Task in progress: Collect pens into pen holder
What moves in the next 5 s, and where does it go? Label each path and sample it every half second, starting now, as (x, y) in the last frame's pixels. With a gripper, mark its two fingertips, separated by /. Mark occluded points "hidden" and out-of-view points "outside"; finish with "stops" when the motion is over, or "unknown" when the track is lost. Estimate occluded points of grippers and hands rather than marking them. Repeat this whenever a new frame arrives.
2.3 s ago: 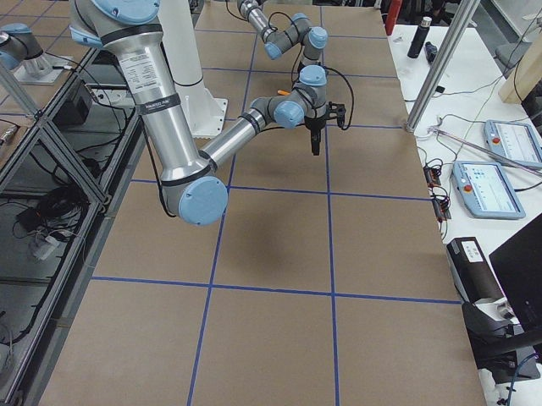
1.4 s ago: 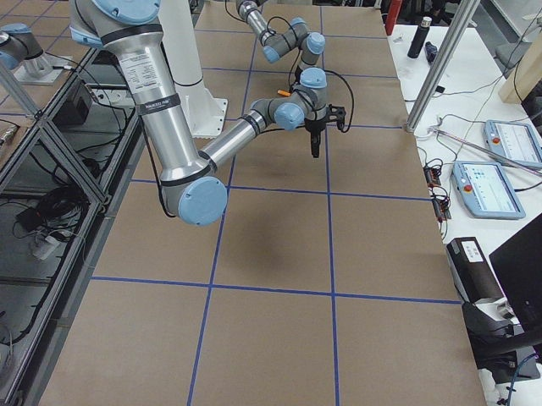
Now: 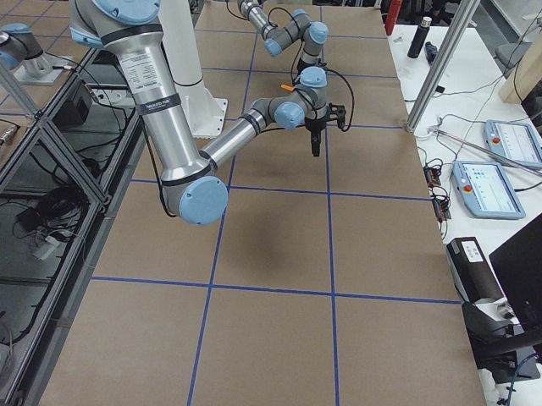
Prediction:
robot's left gripper: (296, 90)/(294, 91) (305, 82)/(303, 84) (315, 77)/(313, 79) (317, 81)/(316, 82) (311, 80)/(310, 80) (300, 84)/(298, 85) (296, 88)/(295, 89) (297, 90)/(295, 91) (297, 91)/(294, 93) (298, 88)/(292, 91) (310, 70)/(305, 73)

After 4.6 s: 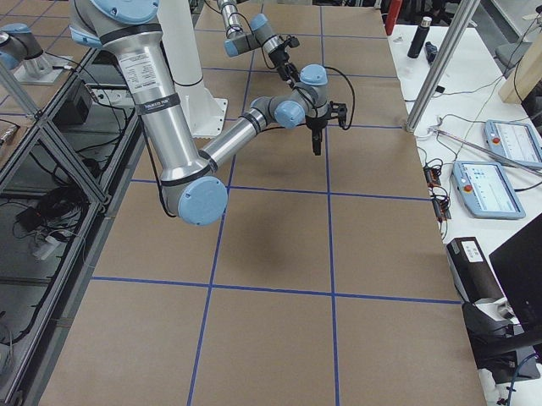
robot's left gripper: (300, 85)/(294, 88) (313, 64)/(309, 68) (322, 34)/(318, 40) (320, 16)/(317, 24) (320, 14)/(318, 21) (322, 5)/(319, 13) (318, 4)/(316, 11) (317, 3)/(314, 10) (311, 5)/(311, 11) outside/(311, 6) outside/(313, 5)
robot's right gripper: (318, 136)/(318, 154) (325, 148)/(325, 166) (333, 180)/(334, 202) (336, 221)/(339, 247) (335, 243)/(338, 271) (335, 247)/(339, 275) (335, 248)/(339, 276) (336, 246)/(339, 275) (337, 246)/(338, 275) (333, 246)/(333, 275) (321, 249)/(322, 277)

